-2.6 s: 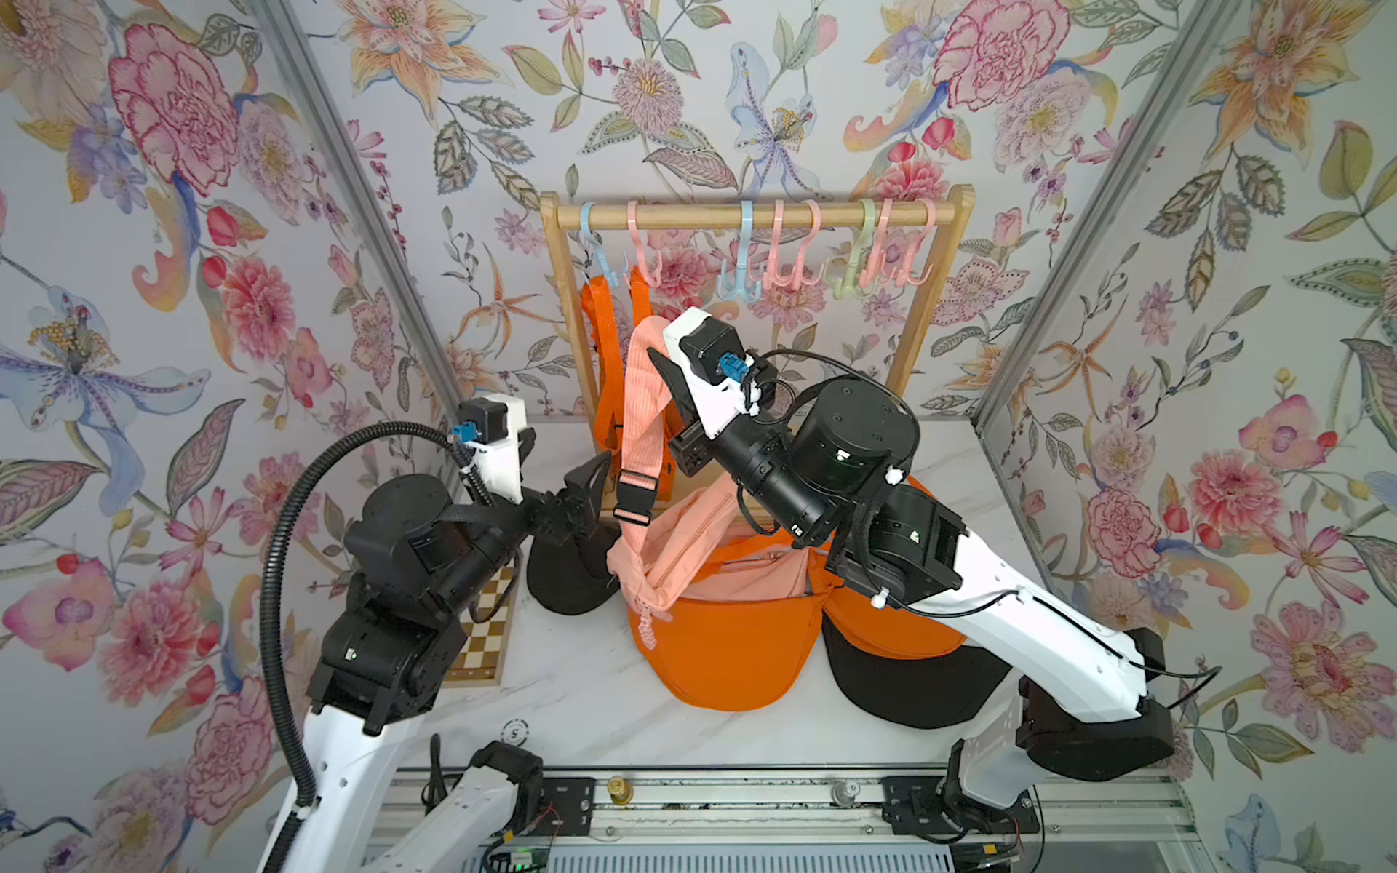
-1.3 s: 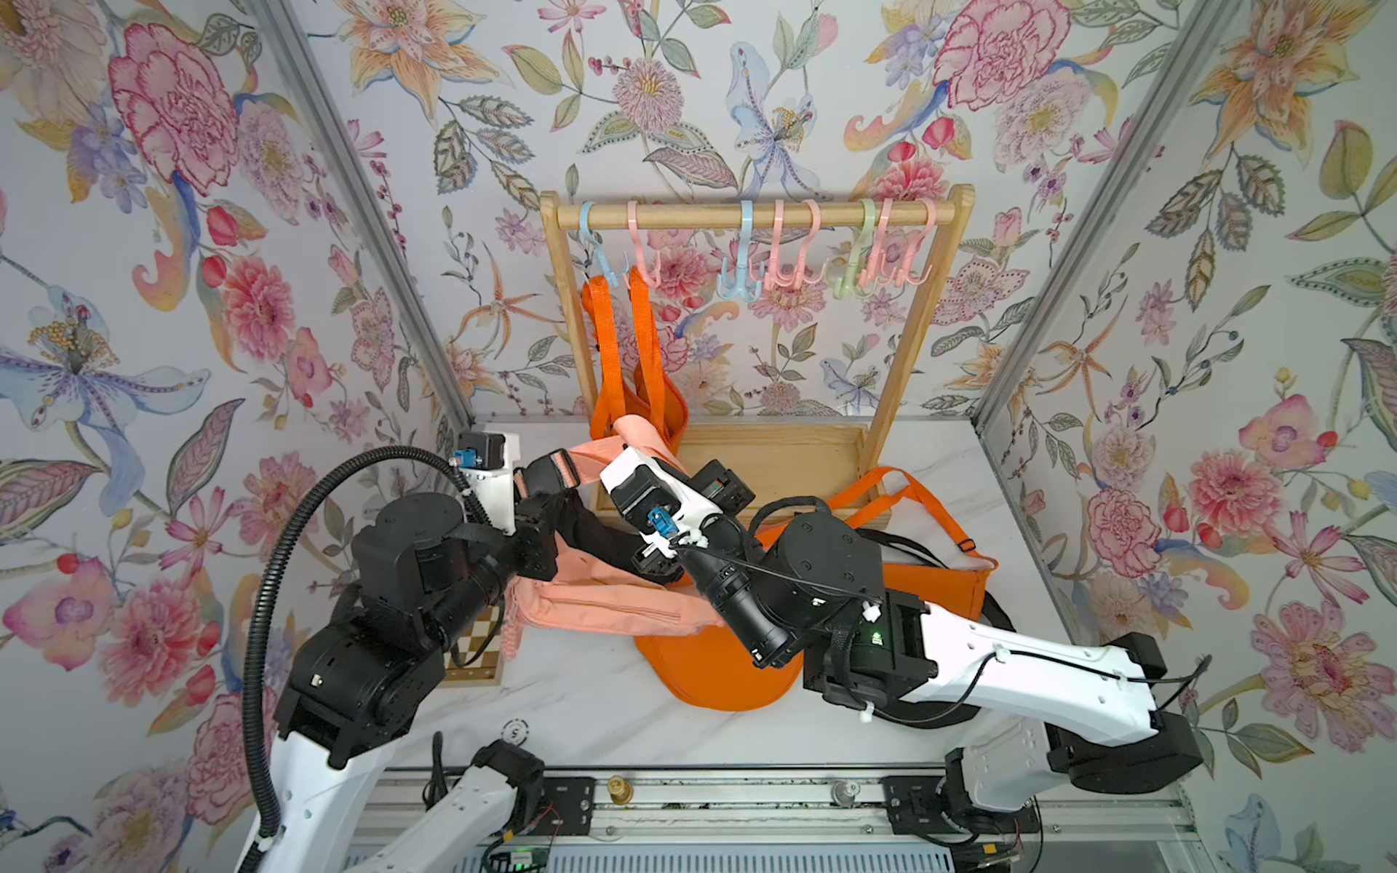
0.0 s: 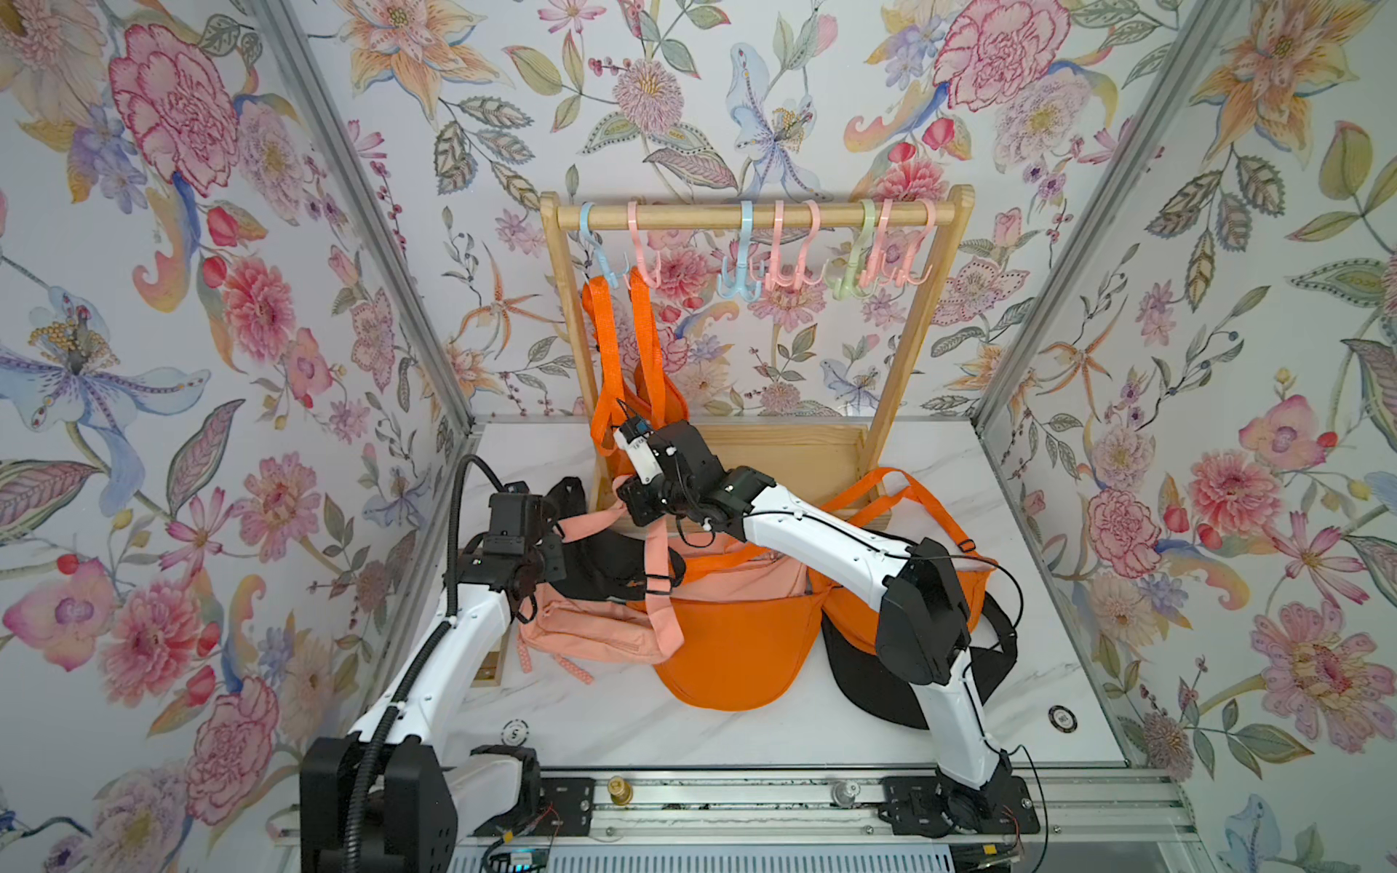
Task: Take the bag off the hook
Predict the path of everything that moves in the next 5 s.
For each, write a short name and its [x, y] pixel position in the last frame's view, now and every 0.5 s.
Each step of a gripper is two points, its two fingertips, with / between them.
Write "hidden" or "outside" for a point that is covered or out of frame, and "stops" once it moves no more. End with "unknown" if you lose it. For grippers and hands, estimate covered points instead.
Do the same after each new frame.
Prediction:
robot's left gripper: [534, 555]/[543, 553] [529, 540]/[538, 538] [528, 541]/[537, 539] [529, 539]/[538, 538] [518, 527]/[530, 525] [512, 549]/[544, 544] [498, 522]/[556, 514] [478, 522]/[542, 513] [532, 435]/[597, 439] [582, 398]/[643, 404] [583, 393]/[642, 399]
robot's right gripper: [618, 492]/[623, 489] [646, 551]/[674, 522] [661, 660]/[678, 622] [634, 660]/[636, 656] [631, 626]/[632, 626] [662, 642]/[663, 642] [677, 625]/[678, 625] [677, 605]/[697, 602] [712, 458]/[738, 451] [686, 363]/[716, 353] [638, 370]/[667, 357]

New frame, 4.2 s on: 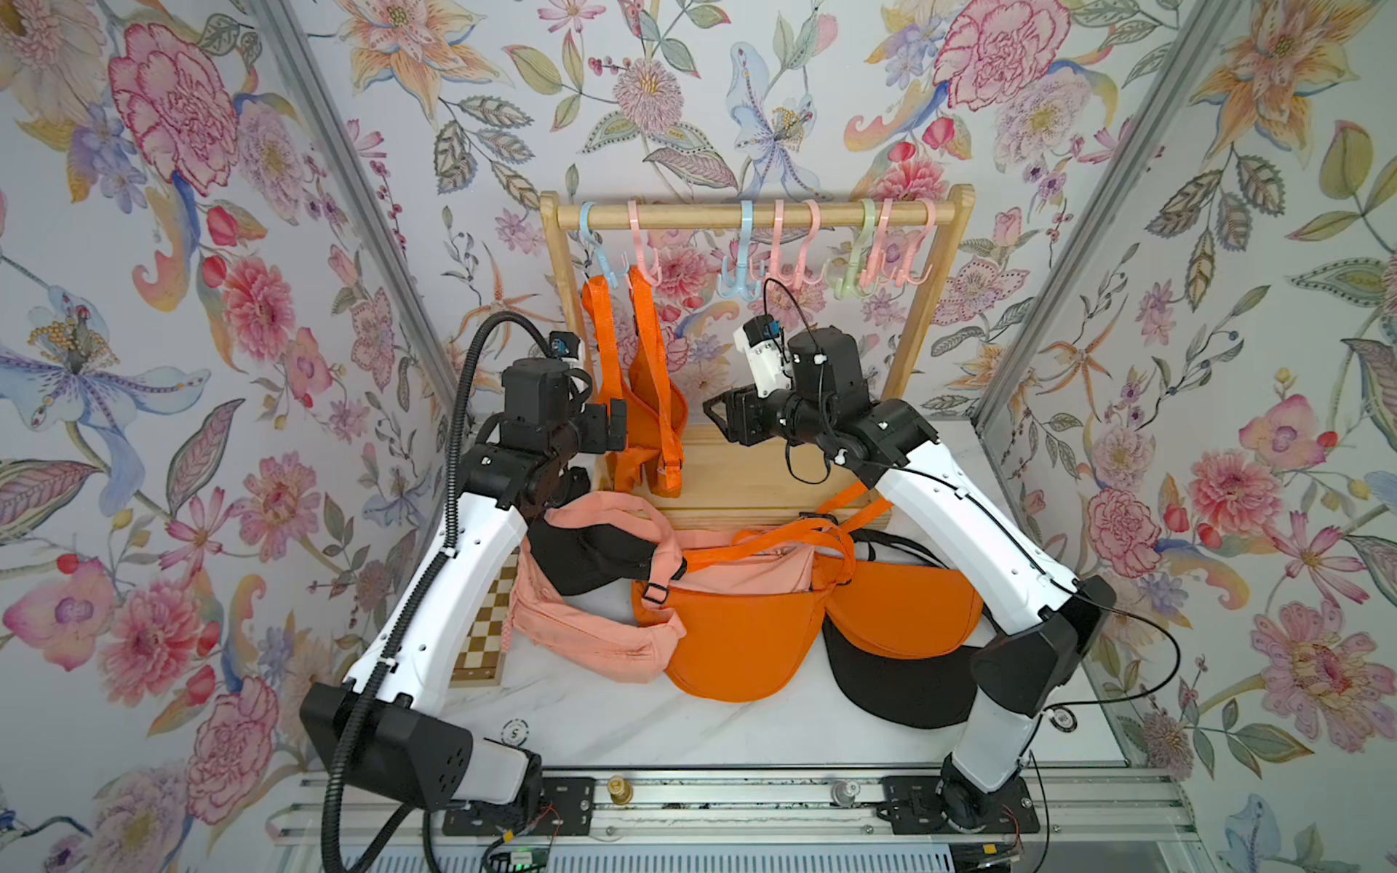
orange sling bag: [657, 397] [657, 397] [660, 396] [663, 395] [698, 411] [742, 430] [711, 395] [771, 426] [725, 419] [729, 397] [708, 400]
pink plastic hook: [642, 249] [642, 249] [642, 247] [642, 245] [668, 246] [701, 249] [721, 245] [736, 249] [736, 247] [729, 247] [713, 247]
robot's left gripper: [557, 403]/[622, 408] [582, 396]/[642, 403] [594, 390]/[635, 395] [603, 390]/[630, 393] [584, 383]/[646, 389] [646, 332]/[705, 348] [688, 306]/[700, 310] [684, 346]/[724, 358] [703, 309]/[706, 310] [693, 299]/[696, 300] [664, 265]/[671, 266]
robot's right gripper: [705, 408]/[733, 399] [675, 362]/[704, 353] [638, 359]/[659, 350] [658, 328]/[659, 328] [711, 292]/[711, 291] [720, 276]/[721, 276] [749, 278]/[749, 278] [761, 266]/[761, 266] [770, 264]/[770, 264] [730, 265]/[731, 265] [726, 269]/[727, 269]

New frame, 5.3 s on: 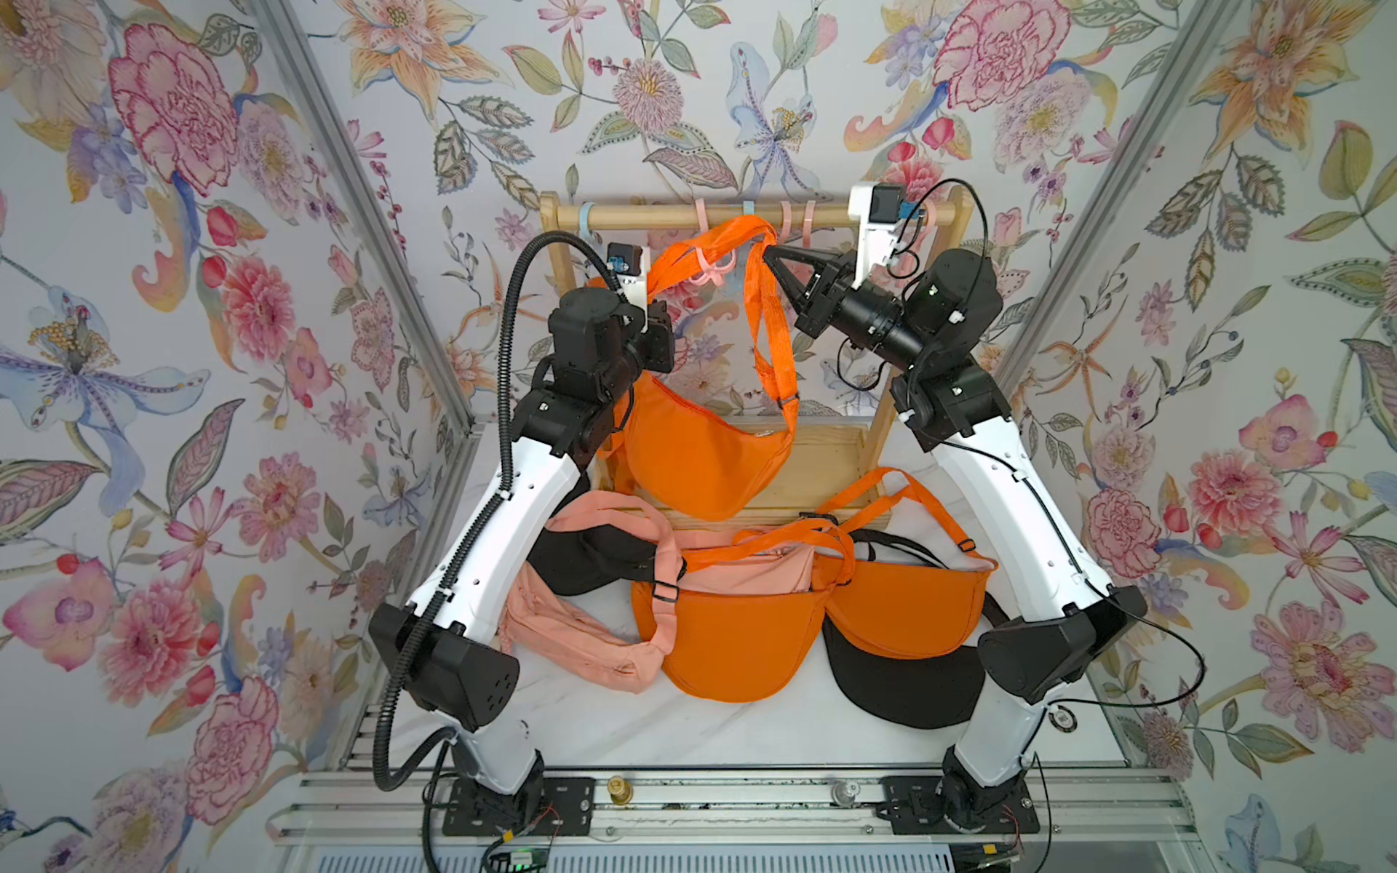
orange sling bag: [705, 421] [698, 393] [723, 377] [737, 387] [737, 401] [731, 406] [716, 407] [703, 392] [717, 388] [742, 386] [721, 401]
pink plastic hook: [705, 247] [714, 247] [720, 245] [732, 244] [739, 245] [741, 246] [735, 244] [728, 244] [742, 244] stops
robot's left gripper: [656, 303]/[664, 304] [647, 328]/[654, 328] [643, 320]/[685, 326] [651, 287]/[705, 299] [711, 269]/[741, 278] [716, 293]/[733, 297] [707, 305]/[719, 309] [653, 296]/[708, 307] [679, 303]/[729, 317] [672, 333]/[722, 347] [667, 300]/[721, 315]
robot's right gripper: [765, 251]/[765, 251] [770, 270]/[770, 270] [766, 272]/[766, 271] [772, 252]/[772, 252] [762, 261]/[762, 261] [787, 226]/[787, 226] [714, 277]/[714, 277] [727, 265]/[727, 265] [742, 257]/[742, 257] stops

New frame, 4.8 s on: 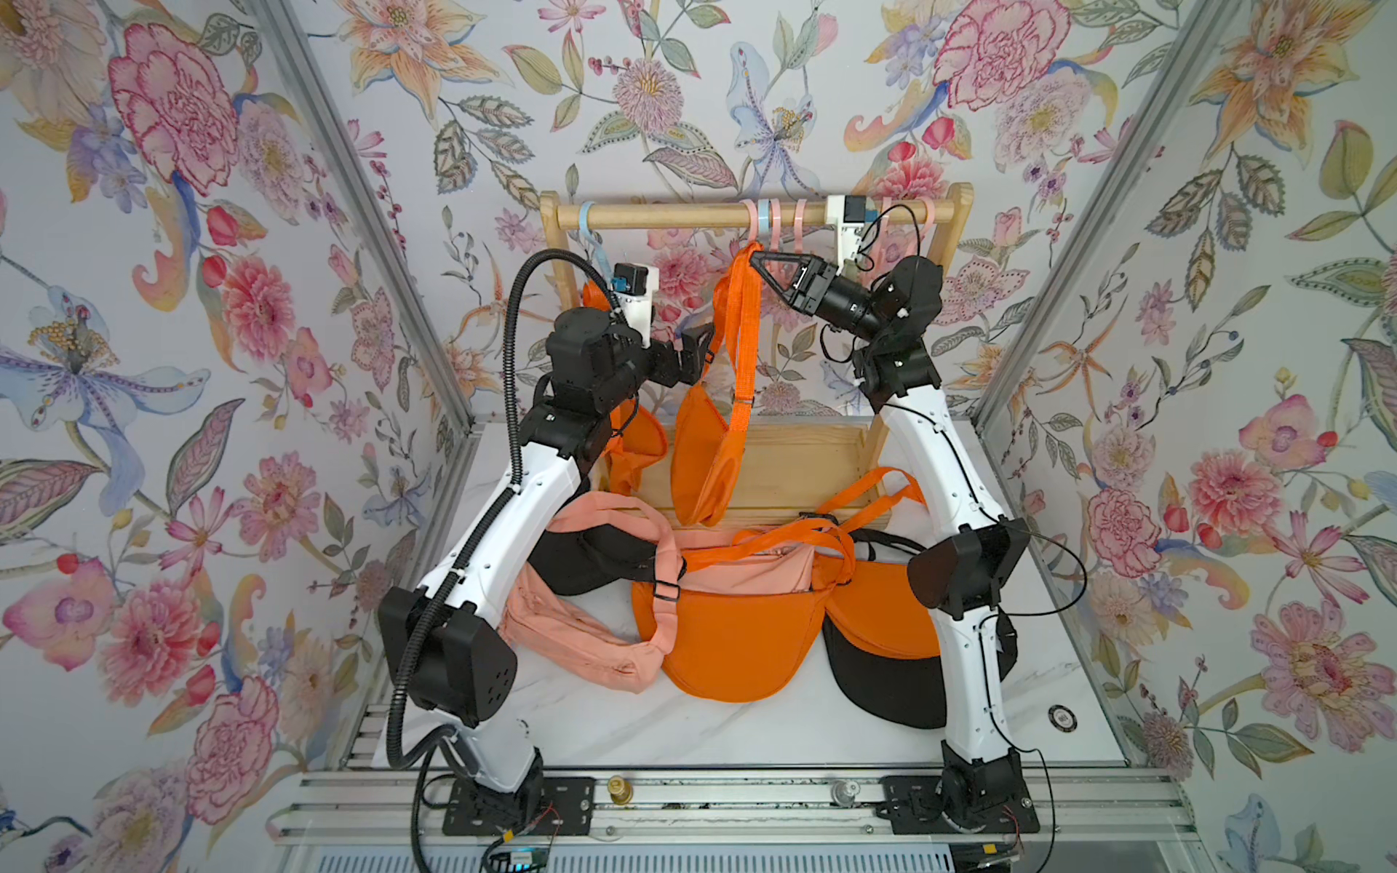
orange sling bag: [714, 412] [731, 384] [728, 362] [704, 385] [737, 467] [842, 533] [940, 526] [973, 493] [939, 499] [914, 509] [912, 511]
robot's left gripper: [655, 311]/[711, 327] [692, 301]/[735, 311] [709, 290]/[713, 291] [670, 277]/[677, 278] [665, 360]/[676, 363] [812, 479]/[822, 486] [921, 472]/[929, 480] [965, 458]/[974, 467] [872, 460]/[892, 468] [841, 463]/[885, 477] [772, 415]/[825, 434]
robot's right gripper: [753, 256]/[753, 256] [753, 252]/[753, 252] [752, 255]/[752, 255] [725, 275]/[725, 275] [779, 344]/[779, 344] [924, 394]/[925, 394] [1020, 385]/[1021, 385] [1032, 351]/[1033, 352] [948, 389]/[949, 389] [936, 400]/[960, 412] [883, 369]/[888, 370]

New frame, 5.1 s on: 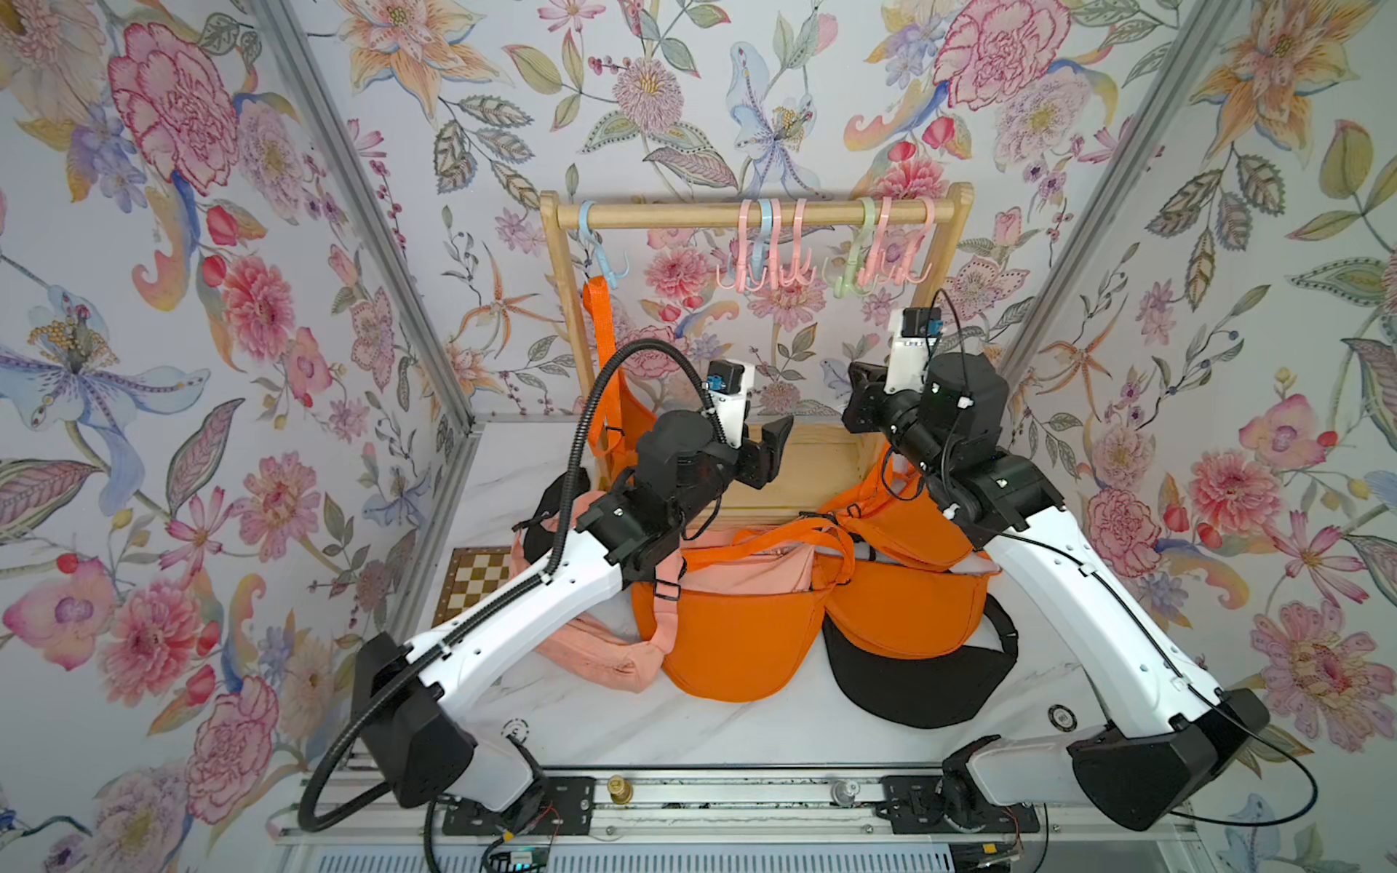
orange sling bag: [622, 415] [622, 415] [623, 415] [629, 415] [649, 426] [686, 425] [702, 419] [701, 419] [699, 399] [655, 419] [593, 487]
blue plastic hook: [594, 249] [594, 249] [596, 249] [605, 247] [621, 245] [643, 244] [657, 244] stops
robot's left gripper: [750, 406]/[791, 420] [565, 385]/[633, 382] [579, 367]/[635, 364] [625, 328]/[632, 328] [661, 329]/[670, 329] [602, 360]/[660, 356] [604, 365]/[660, 364] [651, 304]/[653, 304] [653, 283]/[654, 283] [581, 269]/[642, 270] [508, 380]/[589, 395]
robot's right gripper: [852, 367]/[854, 367] [702, 379]/[745, 361] [662, 405]/[702, 386] [647, 425]/[692, 404] [634, 373]/[670, 361] [693, 337]/[694, 337] [708, 335]/[709, 335] [716, 324]/[717, 324] [694, 274]/[695, 274] [638, 291]/[639, 290] [561, 323]/[562, 323]

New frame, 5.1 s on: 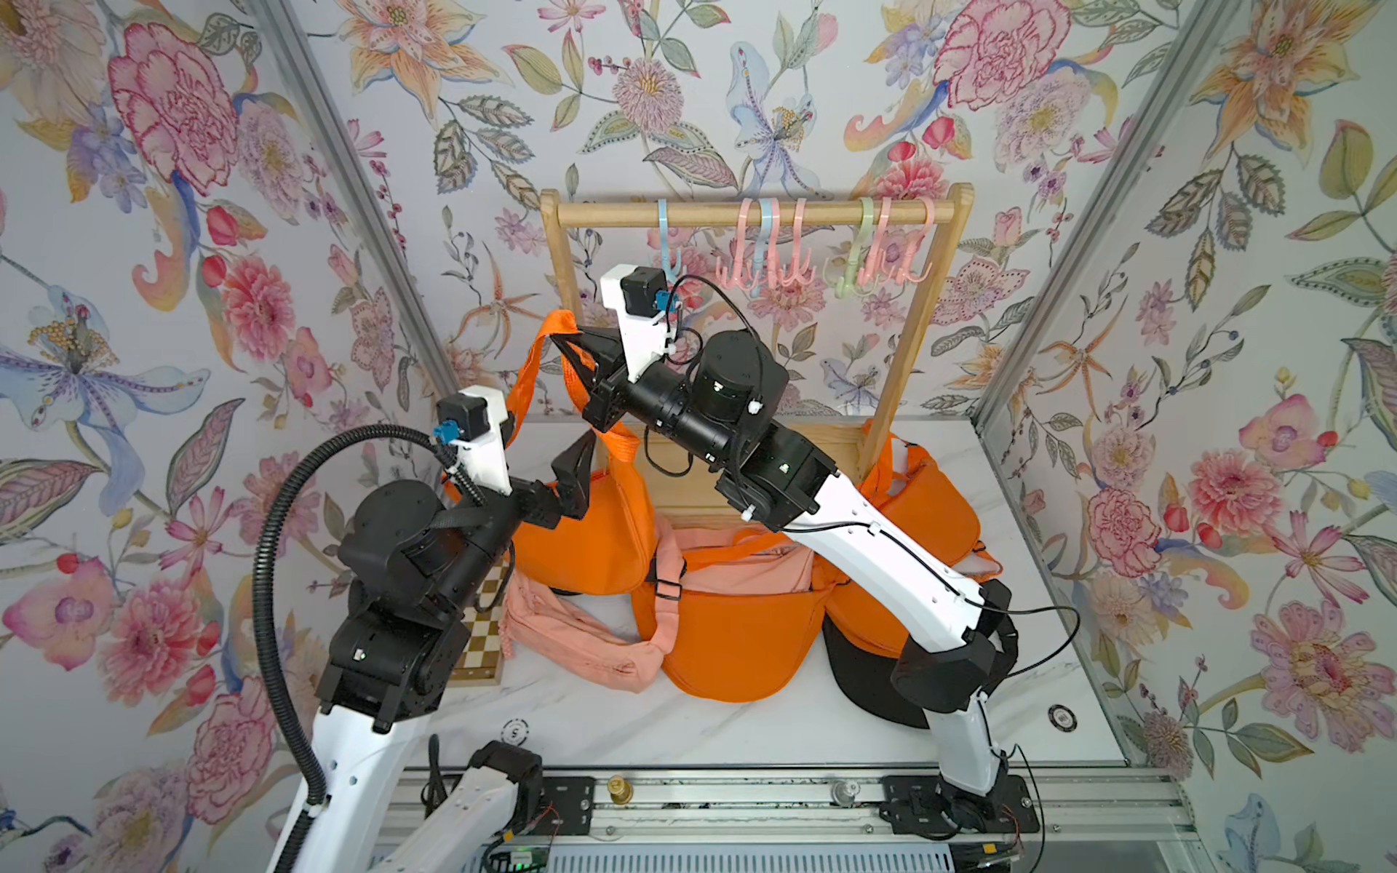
orange sling bag: [581, 502] [596, 498] [612, 495] [652, 466] [644, 436] [646, 447] [646, 434] [648, 476] [617, 497] [565, 504] [485, 476]
robot's left gripper: [520, 416]/[596, 433] [564, 487]/[625, 506] [549, 484]/[613, 497] [505, 467]/[578, 471] [638, 492]/[688, 518] [660, 455]/[715, 476] [689, 425]/[696, 427] [677, 466]/[680, 468] [573, 480]/[576, 480] [532, 445]/[536, 445] [524, 430]/[527, 431]
robot's right gripper: [553, 329]/[554, 329] [520, 369]/[521, 368] [572, 340]/[573, 339] [639, 325]/[640, 324] [630, 299]/[631, 299] [620, 314]/[620, 314] [645, 306]/[646, 306] [656, 331]/[698, 330] [698, 356]/[745, 355] [752, 359]/[796, 367] [731, 387]/[768, 397]

